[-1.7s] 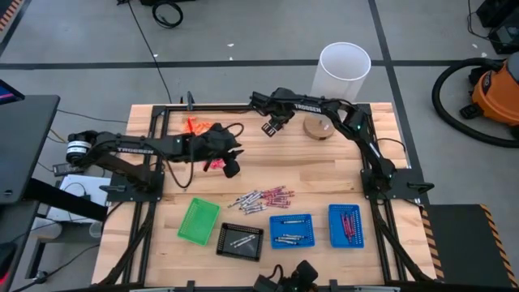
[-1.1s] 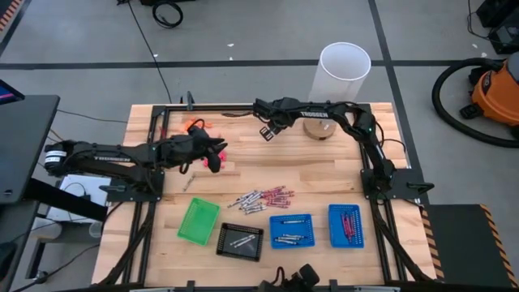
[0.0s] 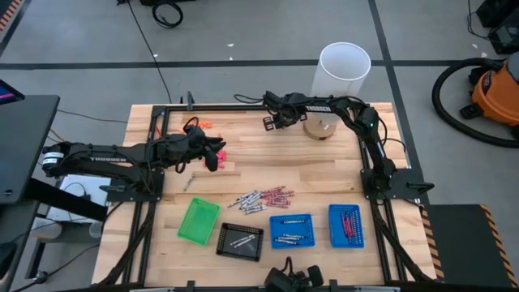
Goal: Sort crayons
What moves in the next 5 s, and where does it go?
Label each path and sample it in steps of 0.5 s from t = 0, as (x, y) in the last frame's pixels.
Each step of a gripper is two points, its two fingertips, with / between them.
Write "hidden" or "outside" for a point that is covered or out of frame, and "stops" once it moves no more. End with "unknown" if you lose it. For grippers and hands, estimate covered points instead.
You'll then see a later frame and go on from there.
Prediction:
robot's left gripper: (223, 140)/(226, 143) (223, 141)/(226, 144) (223, 144)/(226, 147) (217, 146)/(223, 151) (221, 154)/(225, 160) (224, 161)/(227, 166) (224, 157)/(228, 162) (226, 152)/(229, 157) (226, 151)/(230, 156) (228, 156)/(230, 162) (228, 164)/(230, 170)
robot's right gripper: (280, 125)/(285, 124) (279, 129)/(279, 129) (277, 138)/(277, 138) (272, 143)/(272, 143) (267, 156)/(267, 156) (302, 184)/(302, 183) (334, 215)/(335, 214) (349, 226)/(350, 226) (342, 228)/(348, 225) (319, 210)/(323, 208) (295, 196)/(298, 193)

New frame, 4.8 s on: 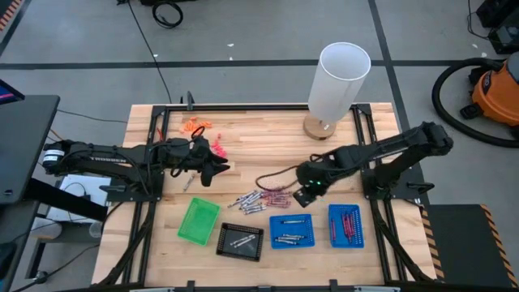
gray crayon: (189, 182) (189, 182) (189, 182) (189, 182) (189, 182) (189, 182) hidden (239, 161) (258, 156) (269, 154) (270, 152)
robot's left gripper: (228, 161)/(230, 167) (227, 160)/(229, 165) (220, 161)/(225, 166) (191, 175)/(198, 179) (187, 179)/(195, 182) (188, 182)/(188, 182) (197, 175)/(197, 175) (242, 160)/(242, 160) (262, 155)/(262, 155) (271, 153)/(271, 153) (271, 150)/(271, 150)
robot's right gripper: (304, 201)/(308, 198) (293, 188)/(296, 184) (297, 169)/(298, 164) (282, 159)/(283, 153) (282, 163)/(283, 157) (282, 163)/(283, 158) (281, 160)/(283, 155) (266, 155)/(268, 150) (259, 147)/(261, 138) (261, 151)/(262, 145) (268, 147)/(270, 142)

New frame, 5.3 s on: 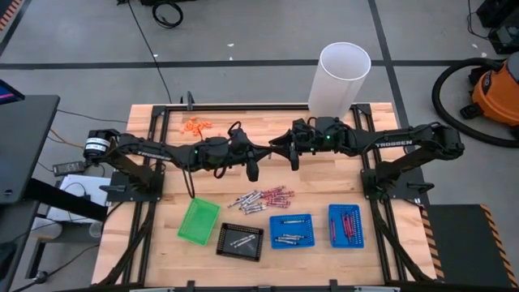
gray crayon: (271, 150) (275, 161) (279, 173) (281, 179) hidden hidden (290, 226) stops
robot's left gripper: (271, 149)/(271, 149) (271, 149)/(271, 150) (265, 156)/(269, 165) (257, 153)/(260, 162) (252, 181)/(251, 192) (242, 192)/(241, 202) (236, 197)/(237, 205) (241, 190)/(244, 197) (246, 185)/(249, 193) (247, 187)/(250, 195) (244, 185)/(245, 189)
robot's right gripper: (268, 148)/(269, 143) (269, 146)/(269, 146) (271, 153)/(271, 153) (283, 193)/(283, 192) (283, 221)/(283, 220) (287, 226)/(289, 222) (284, 214)/(285, 209) (281, 199)/(283, 194) (278, 195)/(279, 190) stops

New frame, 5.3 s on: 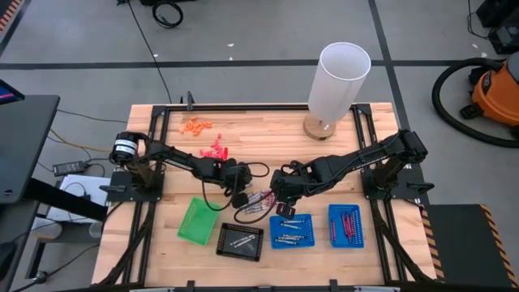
gray crayon: (246, 195) hidden hidden (272, 158) (274, 148) (274, 144) (276, 146) (279, 154) (282, 162) hidden hidden
robot's left gripper: (243, 186)/(244, 186) (250, 183)/(251, 184) (264, 175)/(264, 175) (275, 151)/(275, 151) (275, 145)/(275, 145) (274, 141)/(274, 141) (274, 139)/(274, 140) (274, 139)/(274, 141) (274, 151)/(275, 160) (258, 180)/(260, 189) (247, 199)/(247, 209)
robot's right gripper: (279, 196)/(280, 190) (281, 185)/(284, 180) (275, 165)/(279, 161) (276, 144)/(281, 138) (274, 135)/(280, 130) (274, 136)/(280, 131) (274, 135)/(275, 134) (274, 136)/(274, 136) (278, 144)/(278, 144) (280, 182)/(281, 181) (280, 210)/(280, 209)

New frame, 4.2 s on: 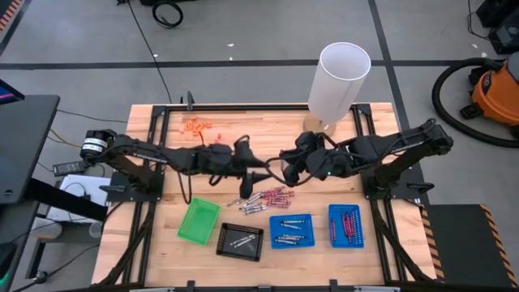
gray crayon: (283, 165) hidden hidden hidden hidden (289, 228) stops
robot's left gripper: (270, 166)/(271, 175) (252, 188)/(254, 197) (245, 204)/(246, 213) (242, 211)/(242, 221) (237, 196)/(238, 205) (235, 196)/(236, 203) (233, 197)/(235, 204) (233, 197)/(234, 201) (233, 199)/(233, 200) (235, 192)/(236, 192) (238, 188)/(238, 189)
robot's right gripper: (281, 154)/(281, 153) (279, 198)/(279, 198) (282, 215)/(283, 214) (287, 225)/(287, 224) (287, 230)/(289, 225) (285, 212)/(287, 208) (281, 204)/(283, 200) (278, 202)/(281, 198) (278, 201)/(281, 197) (277, 197)/(280, 193) (277, 194)/(280, 190)

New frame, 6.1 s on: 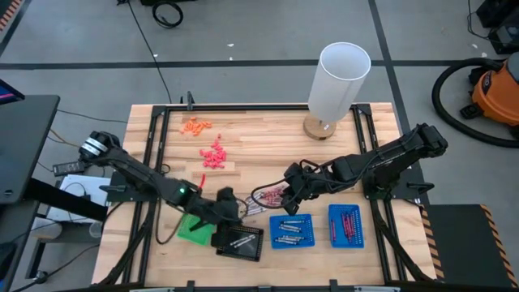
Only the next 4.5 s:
robot's left gripper: (242, 224)/(242, 224) (254, 232)/(254, 232) (278, 224)/(278, 224) (286, 222)/(286, 223) (281, 213)/(281, 222) (263, 200)/(262, 207) (241, 191)/(241, 197) (236, 182)/(236, 188) (234, 191)/(234, 197) (237, 189)/(238, 194)
robot's right gripper: (280, 195)/(283, 192) (291, 199)/(295, 197) (317, 194)/(321, 191) (330, 178)/(334, 176) (327, 179)/(332, 177) (317, 183)/(319, 179) (301, 183)/(303, 178) (276, 196)/(278, 192) (267, 187)/(268, 184) (268, 192)/(269, 189)

